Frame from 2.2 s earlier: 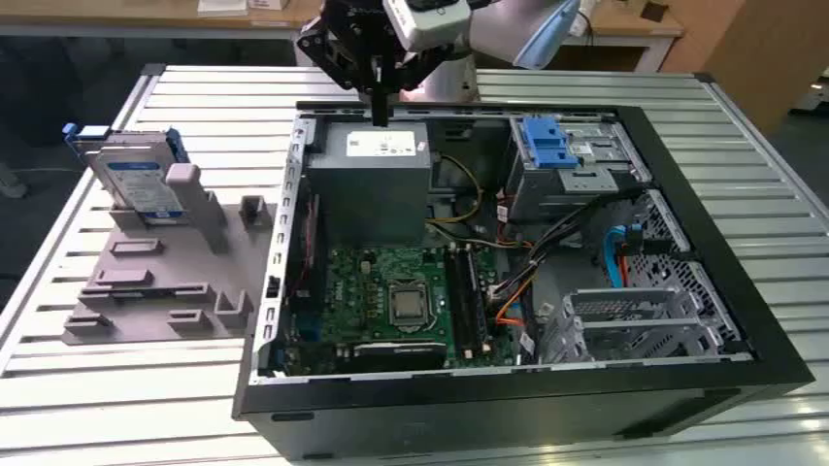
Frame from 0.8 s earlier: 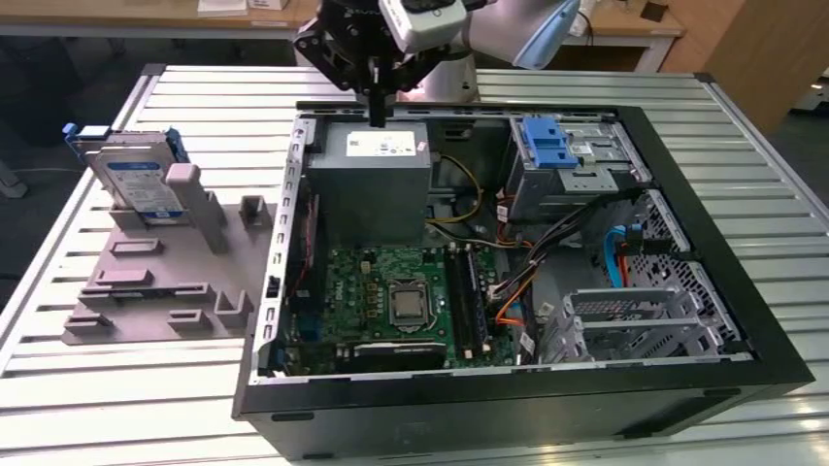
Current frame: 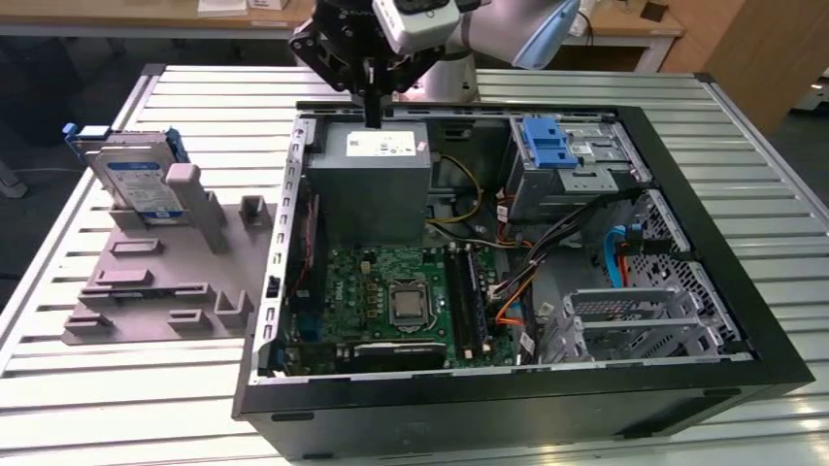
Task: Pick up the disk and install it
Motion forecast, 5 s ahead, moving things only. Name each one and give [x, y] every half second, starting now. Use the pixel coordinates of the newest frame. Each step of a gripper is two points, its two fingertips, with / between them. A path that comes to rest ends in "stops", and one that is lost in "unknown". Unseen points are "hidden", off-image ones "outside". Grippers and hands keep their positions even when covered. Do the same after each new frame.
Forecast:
gripper: [374, 123]/[373, 123] [367, 124]/[366, 124] [352, 124]/[351, 124] [330, 124]/[329, 124] [312, 121]/[312, 121] [312, 121]/[311, 121] [306, 121]/[306, 121] [299, 122]/[298, 122] [289, 123]/[288, 123] [281, 123]/[280, 123] [274, 123]/[274, 123]

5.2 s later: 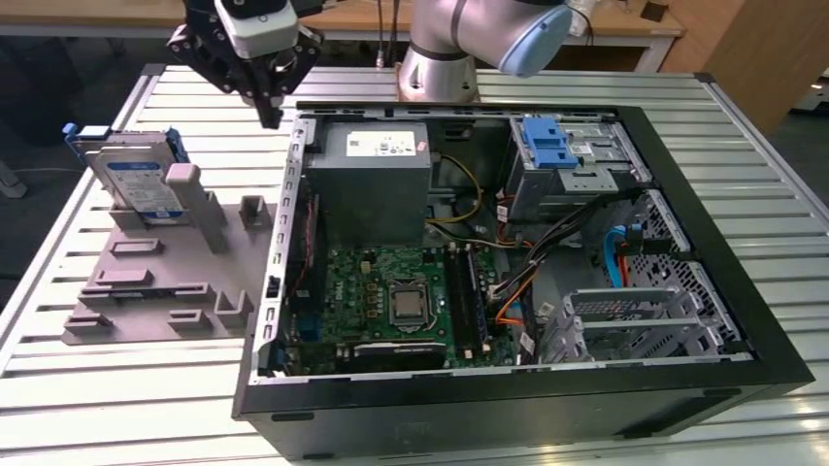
gripper: [273, 123]/[272, 123] [268, 123]/[267, 123] [263, 123]/[262, 123] [257, 124]/[257, 124] [251, 124]/[250, 124] [244, 124]/[244, 124] [236, 124]/[235, 124] [223, 123]/[223, 123] [210, 120]/[210, 120] [195, 117]/[194, 117] [180, 116]/[179, 116]

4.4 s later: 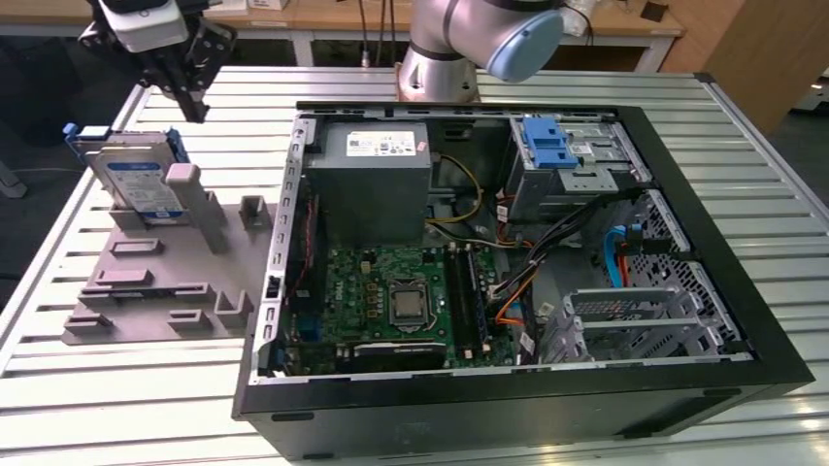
gripper: [199, 117]/[198, 117] [182, 116]/[181, 116] [172, 116]/[171, 116] [171, 116]/[170, 116] [171, 116]/[170, 116] [167, 116]/[167, 116] [160, 116]/[160, 116] [151, 116]/[150, 116] [140, 116]/[140, 116] [128, 116]/[128, 116] [113, 116]/[112, 116]

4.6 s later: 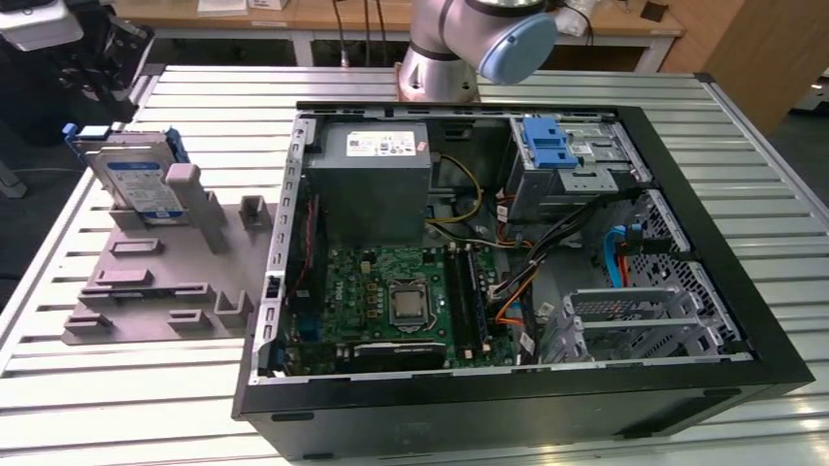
gripper: [126, 116]/[125, 116] [109, 116]/[109, 116] [90, 115]/[90, 115] [80, 112]/[80, 112] stops

